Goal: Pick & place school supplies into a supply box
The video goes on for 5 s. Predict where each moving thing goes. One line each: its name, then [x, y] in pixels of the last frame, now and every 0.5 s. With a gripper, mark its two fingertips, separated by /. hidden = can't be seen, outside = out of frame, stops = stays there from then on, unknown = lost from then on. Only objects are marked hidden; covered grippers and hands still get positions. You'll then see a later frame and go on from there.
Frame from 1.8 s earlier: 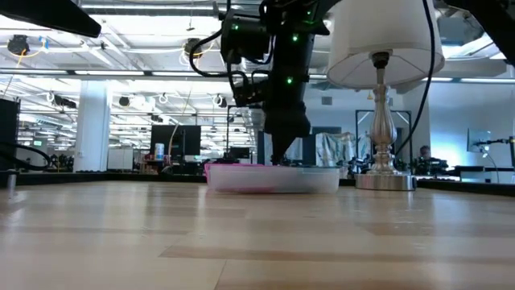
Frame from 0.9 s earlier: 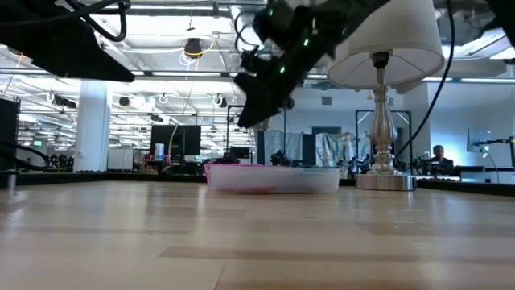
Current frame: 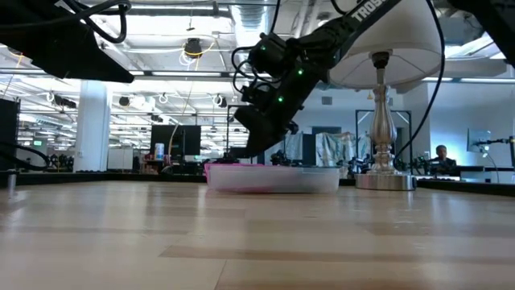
translucent supply box with pink lid: [272, 178] [272, 178] [272, 178] [273, 179] [275, 180] [276, 181] [287, 184] [297, 187] stops
robot's left gripper: [125, 77]/[131, 81] [124, 77]/[130, 81] [123, 77]/[129, 81] [122, 79]/[127, 84] [122, 80]/[127, 84] [122, 80]/[127, 84] [122, 80]/[127, 84] [122, 80]/[127, 84] [122, 80]/[128, 84] [125, 99]/[131, 104] [135, 102]/[141, 110]
robot's right gripper: [246, 155]/[250, 154] [248, 158]/[253, 157] [247, 159]/[252, 159] [244, 171]/[249, 171] [242, 175]/[246, 174] [251, 188]/[250, 185] [271, 201]/[263, 195] [279, 188]/[267, 181] [270, 153]/[260, 147] [337, 134]/[331, 130] [408, 113]/[407, 109]

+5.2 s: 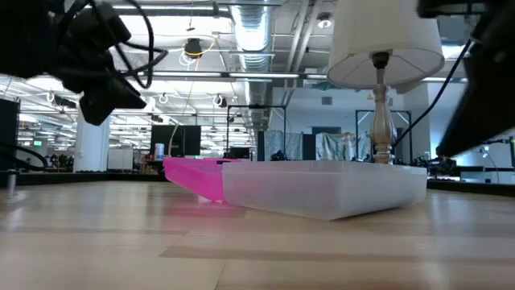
translucent supply box with pink lid: [296, 187] [296, 187] [296, 187] [296, 187] [296, 187] [295, 186] [293, 186] [292, 184] [292, 183] [291, 181] [285, 172]
robot's left gripper: [138, 97]/[142, 107] [162, 102]/[158, 112] [195, 124]/[190, 128] [201, 164]/[194, 167] [210, 173]/[203, 174] [215, 171]/[207, 171] [219, 170]/[209, 170] [219, 168]/[209, 168] [219, 165]/[209, 164] [221, 163]/[211, 162] [225, 130]/[215, 128]
robot's right gripper: [442, 150]/[442, 144] [482, 187]/[481, 181] [479, 214]/[480, 208] [435, 213]/[438, 208] [415, 220]/[419, 214] [409, 221]/[411, 217] stops

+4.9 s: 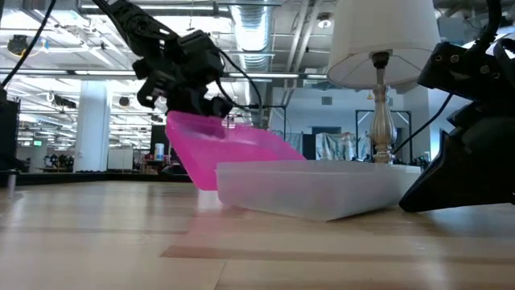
translucent supply box with pink lid: [286, 173] [283, 167] [282, 168] [278, 174] [274, 182] [272, 189] [272, 189] [274, 187] [278, 176] [279, 172] [279, 171]
robot's left gripper: [224, 137]/[214, 135] [229, 120]/[217, 118] [222, 128]/[210, 127] [211, 135]/[197, 134] [200, 145]/[186, 144] [192, 188]/[179, 188] [193, 201]/[180, 200] [200, 186]/[187, 185] [205, 162]/[192, 161] [207, 148]/[194, 149] [209, 144]/[196, 144]
robot's right gripper: [409, 223]/[410, 217] [409, 222]/[410, 217] [409, 222]/[409, 216] [406, 221]/[406, 216] [404, 221]/[405, 216] [404, 222]/[404, 216] [403, 222]/[404, 217] [403, 222]/[404, 217] [403, 222]/[404, 217] [403, 222]/[404, 217] [420, 214]/[419, 209]

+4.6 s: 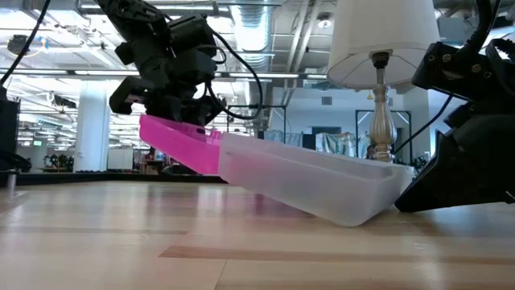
translucent supply box with pink lid: [279, 171] [279, 171] [279, 170] [279, 170] [285, 153] [306, 135] [309, 130] [285, 156] [256, 180] [239, 188] [239, 188]
robot's left gripper: [207, 149]/[194, 149] [208, 144]/[196, 144] [206, 144]/[192, 144] [219, 123]/[206, 123] [241, 77]/[226, 76] [258, 81]/[242, 80] [273, 62]/[257, 61] [286, 25]/[271, 24] [287, 35]/[272, 34] [165, 145]/[150, 145] [141, 186]/[126, 187]
robot's right gripper: [404, 223]/[405, 218] [423, 211]/[421, 206] [405, 215]/[404, 210] [406, 216]/[405, 211] [407, 217]/[405, 212] [401, 215]/[399, 209] [397, 213]/[395, 208] [391, 212]/[390, 207] [383, 210]/[381, 205] stops

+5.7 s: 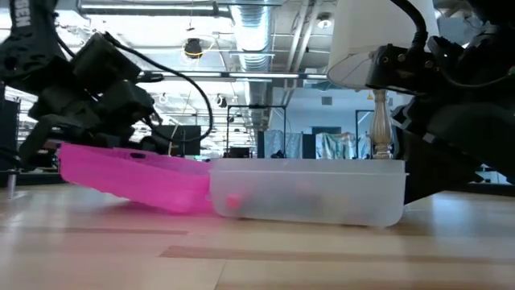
translucent supply box with pink lid: [237, 187] [245, 168] [266, 122] [248, 147] [245, 168] [244, 156] [242, 145] [252, 160] [257, 171] [257, 171] [275, 172]
robot's left gripper: [158, 192]/[143, 193] [192, 167]/[179, 168] [232, 116]/[221, 115] [222, 152]/[210, 155] [200, 191]/[189, 196] [192, 122]/[182, 124] [202, 111]/[190, 112] [234, 108]/[222, 109] [228, 132]/[215, 133] [218, 127]/[201, 125] [223, 141]/[204, 139]
robot's right gripper: [375, 208]/[373, 203] [372, 207]/[370, 202] [367, 206]/[366, 201] [371, 210]/[369, 204] [373, 212]/[370, 207] [368, 213]/[365, 208] [352, 207]/[350, 201] [335, 201]/[334, 196] [365, 188]/[362, 183] [312, 133]/[311, 130] [300, 153]/[300, 151]

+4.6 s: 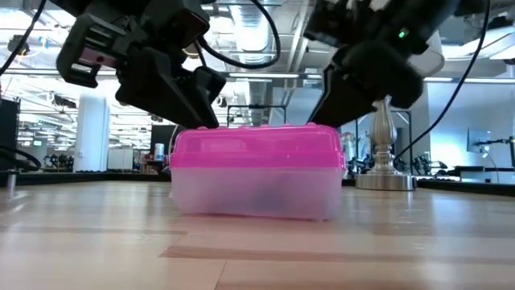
translucent supply box with pink lid: [257, 171] [280, 173] [284, 173] [283, 173] [283, 173] [287, 173] stops
robot's left gripper: [216, 126]/[200, 124] [225, 144]/[206, 142] [225, 152]/[208, 151] [228, 156]/[213, 156] [228, 158]/[214, 159] [248, 79]/[240, 77] [248, 33]/[243, 31] outside [179, 25]/[179, 21] [144, 53]/[142, 50] [136, 37]/[131, 34]
robot's right gripper: [305, 137]/[304, 135] [300, 157]/[299, 154] [296, 159]/[295, 156] [300, 162]/[300, 159] [302, 162]/[301, 159] [301, 131]/[299, 129] [303, 79]/[300, 78] outside outside [396, 33]/[391, 36] [399, 58]/[395, 60]

